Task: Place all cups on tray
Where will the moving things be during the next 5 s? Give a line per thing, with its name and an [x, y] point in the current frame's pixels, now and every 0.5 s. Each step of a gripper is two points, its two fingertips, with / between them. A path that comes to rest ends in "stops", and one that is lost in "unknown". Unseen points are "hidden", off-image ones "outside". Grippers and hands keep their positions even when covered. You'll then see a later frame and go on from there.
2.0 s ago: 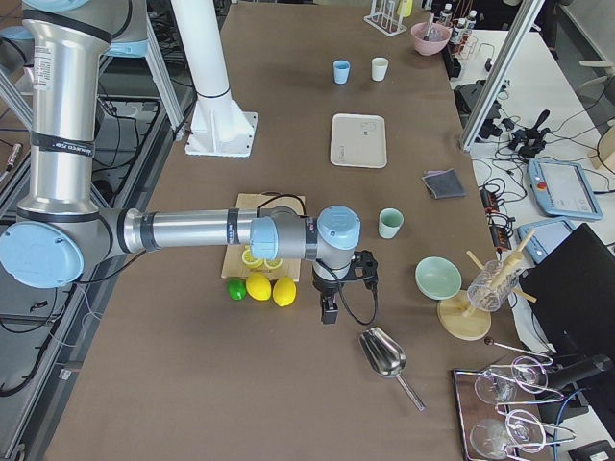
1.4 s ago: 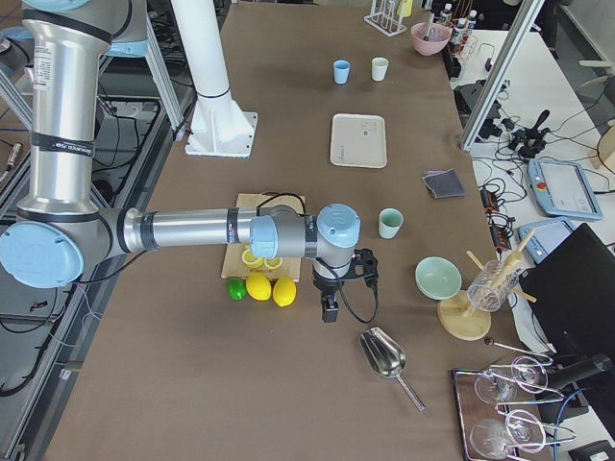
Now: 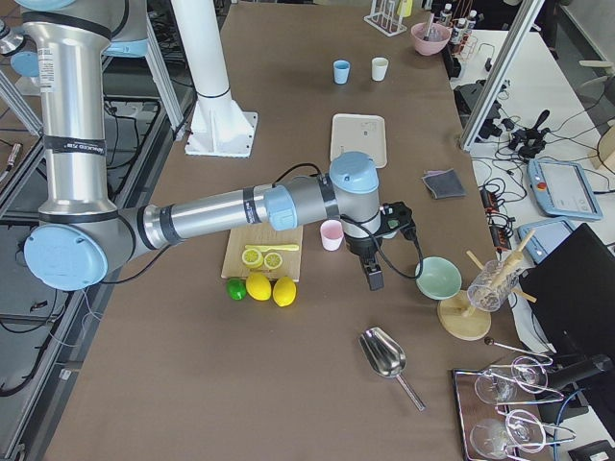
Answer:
cream cup: [380, 69] [380, 69] [380, 69] [380, 69] [380, 69] [380, 69] [379, 76] [378, 87] [376, 98] [374, 110] [373, 116]
robot's left gripper: outside outside [381, 7]/[378, 14] [386, 32]/[384, 40] [383, 46]/[380, 54] [380, 56]/[378, 64] [379, 65]/[379, 67] [385, 71]/[384, 71] [375, 97]/[375, 97] [373, 108]/[373, 109] [377, 99]/[376, 107]
robot's right gripper: [363, 259]/[375, 289] [371, 257]/[380, 287] [385, 209]/[387, 235] [388, 188]/[390, 213] [386, 187]/[388, 211] [384, 188]/[386, 212] [384, 189]/[386, 214] [383, 191]/[385, 215] [380, 193]/[382, 217] [379, 193]/[381, 217] [375, 199]/[376, 224]

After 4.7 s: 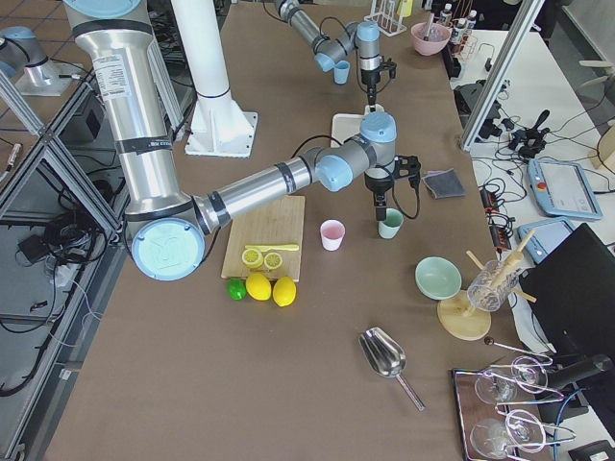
pink cup: [332, 234] [332, 234] [332, 234] [332, 234] [337, 216] [342, 199] [347, 182] [346, 169] [344, 155] [343, 143] [343, 143]
robot's left gripper: [373, 108]/[372, 111] [384, 82]/[384, 91] [394, 28]/[390, 37] [395, 16]/[389, 24] [395, 16]/[389, 25] [394, 16]/[389, 25] [394, 17]/[389, 26] [394, 18]/[388, 27] [394, 19]/[388, 28] [393, 19]/[388, 28] [380, 21]/[376, 30]
robot's right gripper: [378, 195]/[380, 219] [369, 204]/[370, 229] [347, 219]/[347, 244] [332, 227]/[332, 248] [331, 243]/[331, 253] [338, 229]/[338, 230] [347, 192]/[347, 193] [347, 146]/[347, 147] [342, 143]/[342, 144] [348, 136]/[345, 147] [374, 129]/[371, 148]

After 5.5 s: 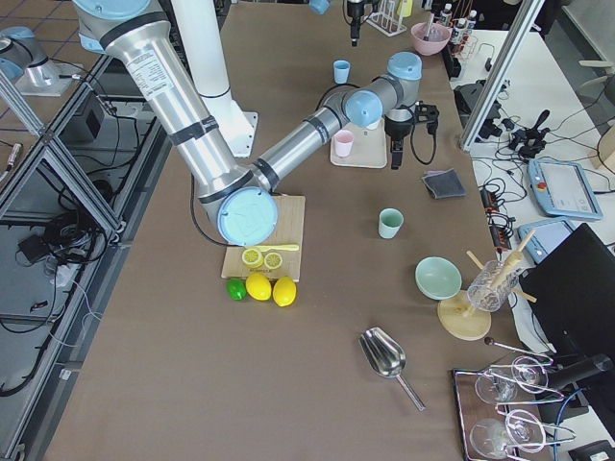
blue cup: [341, 72] [341, 72] [341, 72] [343, 77] [344, 84] [345, 103] [346, 116] [346, 116] [346, 116] [346, 116] hidden
green cup: [390, 223] [390, 223] [390, 223] [390, 223] [390, 223] [390, 223] [390, 223] [390, 223] [390, 223] [390, 223] [384, 200]
robot's left gripper: [353, 42]/[350, 50] [347, 56]/[344, 64] [340, 70]/[338, 75] [344, 77]/[344, 78] [347, 87]/[347, 87] [345, 108]/[345, 108] [347, 109]/[346, 113] [361, 67]/[359, 75] [368, 27]/[362, 35] stops
robot's right gripper: [396, 154]/[398, 176] [398, 170]/[402, 194] [397, 174]/[400, 197] [394, 181]/[398, 204] [392, 184]/[396, 207] [391, 184]/[395, 207] [390, 185]/[394, 208] [387, 191]/[392, 213] [389, 214]/[394, 235] [384, 222]/[387, 239] [384, 227]/[384, 229]

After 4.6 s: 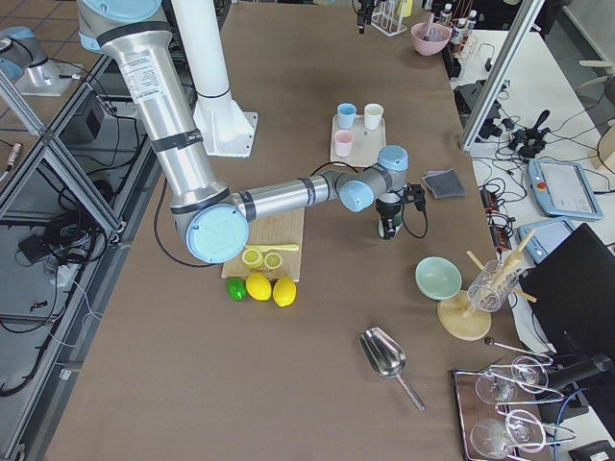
green cup: [390, 223] [383, 195] [375, 167] [370, 146] [369, 144] hidden hidden hidden [369, 144] stops
robot's left gripper: [368, 22]/[361, 31] [368, 23]/[362, 32] [368, 24]/[362, 33] [368, 25]/[362, 33] [368, 25]/[362, 34] [364, 28]/[359, 36] [359, 20]/[354, 30] outside/[354, 6] outside outside outside
robot's right gripper: [383, 225]/[386, 238] [385, 223]/[386, 225] [382, 183]/[382, 184] [366, 147]/[365, 148] [372, 136]/[369, 147] [384, 150]/[383, 169] [379, 207]/[382, 231] [340, 273]/[342, 303] [339, 278]/[336, 310] [337, 283]/[336, 315] [337, 283]/[337, 315]

